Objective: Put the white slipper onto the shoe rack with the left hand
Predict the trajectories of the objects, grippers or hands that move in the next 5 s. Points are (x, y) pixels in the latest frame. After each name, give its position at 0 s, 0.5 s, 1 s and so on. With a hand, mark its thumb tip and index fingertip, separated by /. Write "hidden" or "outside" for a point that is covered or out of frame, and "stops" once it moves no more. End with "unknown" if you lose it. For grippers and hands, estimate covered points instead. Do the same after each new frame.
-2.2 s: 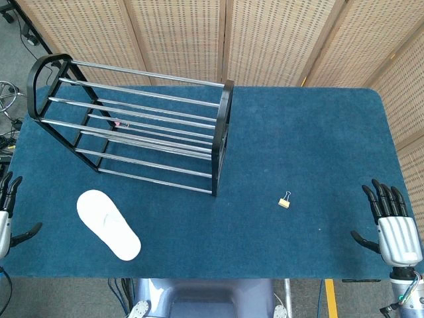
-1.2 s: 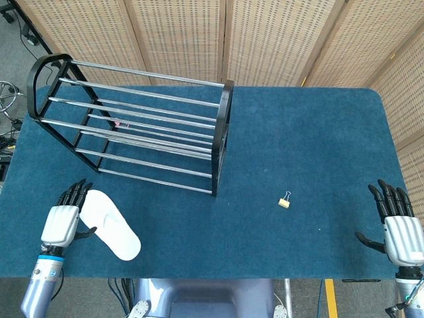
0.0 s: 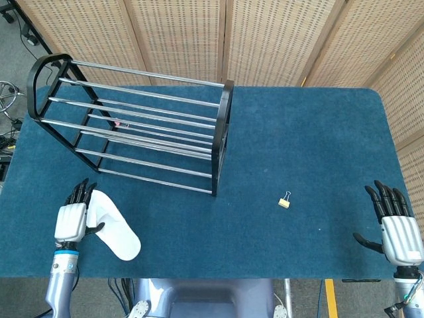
white slipper: (109, 225) (107, 226) (106, 227) (108, 228) (107, 225) (109, 218) (118, 208) (126, 202) (130, 202) (132, 203) (134, 195)
left robot hand: (103, 223)/(96, 184) (99, 222)/(95, 195) (99, 221)/(100, 209) (101, 218)/(102, 209) (102, 215)/(105, 205) (106, 209)/(111, 198) (116, 199)/(122, 189) (126, 193)/(131, 184) (131, 193)/(136, 184) (133, 195)/(140, 187) (136, 187)/(142, 179)

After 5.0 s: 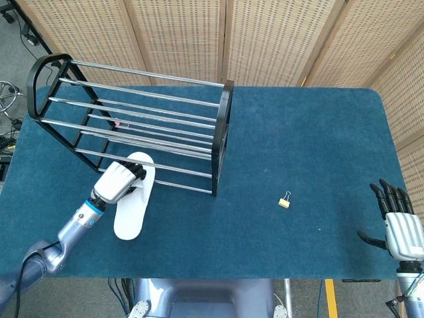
white slipper: (134, 195) (134, 193) (133, 190) (134, 186) (136, 181) (138, 177) (138, 173) (141, 169) (142, 166) stops
left robot hand: (136, 187)/(142, 179) (135, 184)/(142, 176) (135, 180)/(141, 172) (137, 175)/(143, 167) (139, 170)/(145, 162) (140, 166)/(146, 158) (141, 163)/(147, 155) (144, 159)/(149, 151) (145, 156)/(151, 148) stops

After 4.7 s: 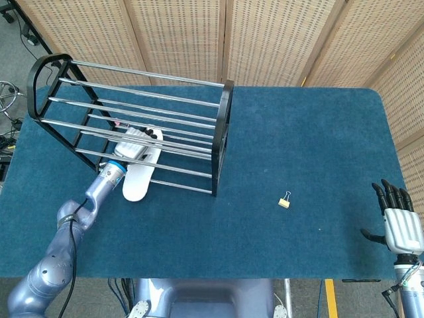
left robot hand: (146, 155)/(152, 146) (145, 156)/(150, 146) (143, 157)/(148, 147) (142, 157)/(148, 147) (143, 158)/(151, 148) (147, 160)/(157, 150) (151, 162)/(165, 152) (153, 164)/(168, 153) (153, 165)/(168, 154) (155, 169)/(169, 157) (156, 174)/(171, 161)

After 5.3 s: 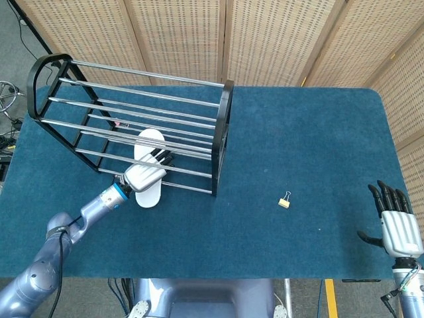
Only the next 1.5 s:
left robot hand: (158, 178)/(174, 164) (158, 193)/(177, 180) (149, 209)/(167, 193) (129, 225)/(147, 193)

